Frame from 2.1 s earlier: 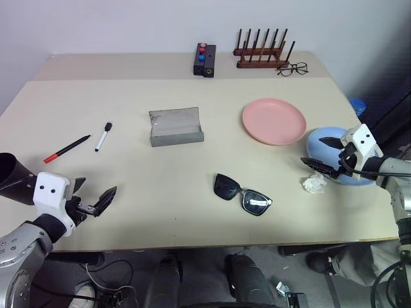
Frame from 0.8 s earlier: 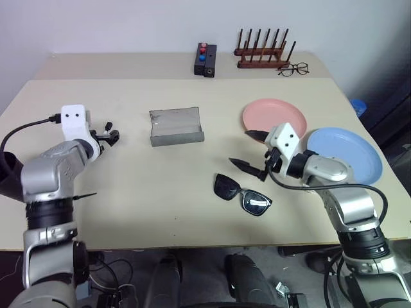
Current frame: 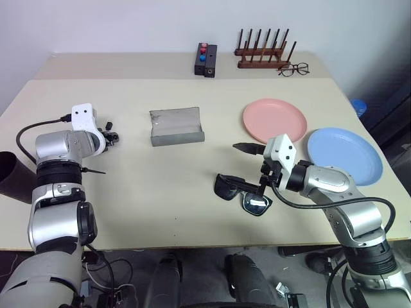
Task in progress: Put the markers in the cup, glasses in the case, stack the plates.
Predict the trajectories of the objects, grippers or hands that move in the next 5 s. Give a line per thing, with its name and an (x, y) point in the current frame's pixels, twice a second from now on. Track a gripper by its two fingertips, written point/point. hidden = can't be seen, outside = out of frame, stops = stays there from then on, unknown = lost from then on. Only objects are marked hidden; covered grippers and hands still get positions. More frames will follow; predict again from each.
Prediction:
white marker with black cap: (103, 137) (99, 106) (2, 149) hidden hidden hidden hidden hidden hidden hidden hidden
black marker with red cap: hidden hidden (67, 148) (67, 148) (67, 148) (67, 148) (67, 148) (67, 148) (68, 148) (77, 154) (92, 150)
left gripper: (98, 137)/(108, 139) (96, 114)/(102, 114) (0, 148)/(4, 146) (0, 164)/(1, 164) (0, 165)/(3, 164) (0, 148)/(3, 145) (10, 119)/(26, 114) (47, 141)/(78, 138) (60, 145)/(79, 142) (77, 148)/(85, 149) (89, 139)/(96, 139)
right gripper: (232, 146)/(219, 175) (229, 134)/(215, 163) (198, 142)/(186, 175) (187, 146)/(178, 180) (187, 146)/(177, 178) (187, 146)/(177, 178) (187, 146)/(177, 178) (186, 145)/(176, 176) stops

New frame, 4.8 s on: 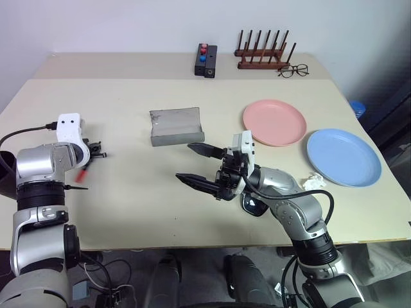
black marker with red cap: (89, 162) (96, 132) hidden hidden hidden hidden hidden hidden hidden hidden hidden
gray glasses case: (176, 127) (176, 127) (176, 127) (176, 127) (176, 127) (176, 127) (176, 127) (176, 127) (176, 127) (169, 134) (164, 174)
left gripper: (87, 153)/(94, 154) (92, 117)/(99, 117) outside outside (0, 153)/(1, 151) (4, 141)/(13, 139) (15, 110)/(42, 109) (96, 110)/(128, 117) (155, 130)/(173, 146) (164, 146)/(172, 154) (155, 187)/(160, 197)
right gripper: (187, 145)/(175, 174) (187, 145)/(176, 174) (190, 143)/(178, 173) (188, 140)/(177, 172) (184, 138)/(173, 171) (184, 138)/(173, 170) (184, 138)/(173, 170) (192, 140)/(182, 172) (222, 153)/(216, 188) (237, 148)/(230, 181) (238, 146)/(230, 178)

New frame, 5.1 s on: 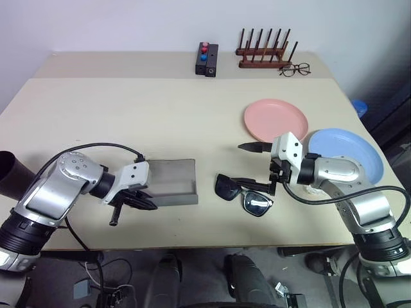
black sunglasses: (243, 194) (243, 194) (243, 194) (247, 191) (249, 183) (238, 176) (197, 167) (188, 173) (178, 179) (170, 187) (170, 187)
left gripper: (153, 197)/(158, 208) (162, 183)/(163, 202) (165, 188)/(170, 209) (167, 192)/(173, 213) (168, 191)/(174, 212) (161, 183)/(169, 203) (132, 157)/(144, 174) (123, 168)/(134, 186) (113, 180)/(123, 198) (121, 174)/(128, 188) (146, 150)/(146, 151)
right gripper: (238, 146)/(230, 178) (245, 154)/(238, 184) (248, 178)/(244, 209) (248, 183)/(245, 196) (247, 177)/(246, 181) (237, 170)/(236, 174) (197, 160)/(197, 164) (188, 166)/(187, 170) (178, 172)/(178, 176) (181, 162)/(179, 180) (196, 150)/(192, 174)

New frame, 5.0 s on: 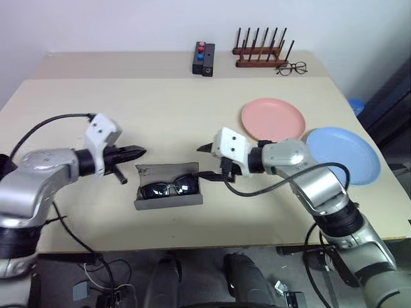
gray glasses case: (168, 186) (168, 191) (170, 198) stops
pink plate: (274, 121) (274, 121) (274, 121) (277, 121) (298, 126) (344, 141) (350, 152) stops
crumpled white tissue: hidden hidden (315, 184) (315, 184) (315, 184) (315, 184) (314, 182) (312, 180) (307, 163) (326, 153) hidden
left gripper: (146, 150)/(146, 151) (169, 167)/(170, 170) (170, 184)/(171, 186) (179, 174)/(180, 176) (186, 169)/(188, 171) (197, 166)/(199, 169) (198, 166)/(200, 169) (196, 168)/(197, 170) (195, 169)/(196, 172) (187, 164)/(188, 167) (131, 137)/(134, 138)
right gripper: (196, 150)/(192, 174) (215, 157)/(211, 182) (223, 142)/(218, 165) (261, 135)/(257, 145) (284, 144)/(283, 148) (331, 159)/(329, 164) (331, 172)/(329, 176) (316, 176)/(315, 180) (304, 164)/(302, 167) (334, 149)/(328, 155) (281, 123)/(266, 140)

